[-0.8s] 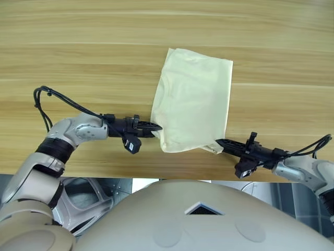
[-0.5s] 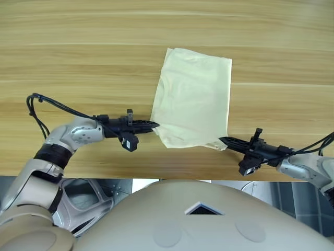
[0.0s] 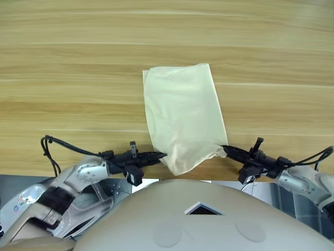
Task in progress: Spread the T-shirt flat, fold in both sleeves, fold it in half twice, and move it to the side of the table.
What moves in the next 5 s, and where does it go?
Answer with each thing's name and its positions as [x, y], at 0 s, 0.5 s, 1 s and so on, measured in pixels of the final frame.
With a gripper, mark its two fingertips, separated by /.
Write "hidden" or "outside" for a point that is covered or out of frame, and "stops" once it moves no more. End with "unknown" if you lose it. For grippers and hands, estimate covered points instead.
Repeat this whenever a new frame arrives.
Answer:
pale yellow T-shirt: [184, 117] [179, 110] [176, 98] [181, 92] [178, 90] [178, 90] [192, 75] [204, 67] [253, 64] [285, 83] [317, 102]
left gripper: [167, 154]/[165, 156] [152, 125]/[151, 129] [142, 90]/[145, 94] [142, 77]/[147, 83] [106, 73]/[125, 74] [91, 72]/[105, 64] [92, 68]/[108, 61] [79, 80]/[94, 71] [72, 88]/[87, 79] [85, 68]/[106, 65] [99, 47]/[126, 50]
right gripper: [221, 146]/[222, 148] [216, 123]/[219, 128] [209, 79]/[208, 85] [214, 52]/[207, 59] [222, 36]/[201, 51] [187, 53]/[174, 76] [228, 29]/[210, 50] [203, 9]/[177, 27] [263, 55]/[240, 50] [243, 46]/[219, 47] [223, 37]/[199, 44]

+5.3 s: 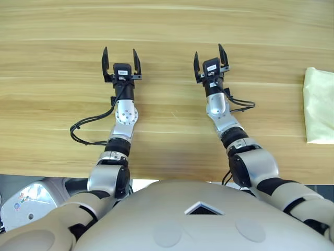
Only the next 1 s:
left gripper: [106, 47]/[134, 49] [112, 49]/[139, 51] [110, 52]/[140, 52]

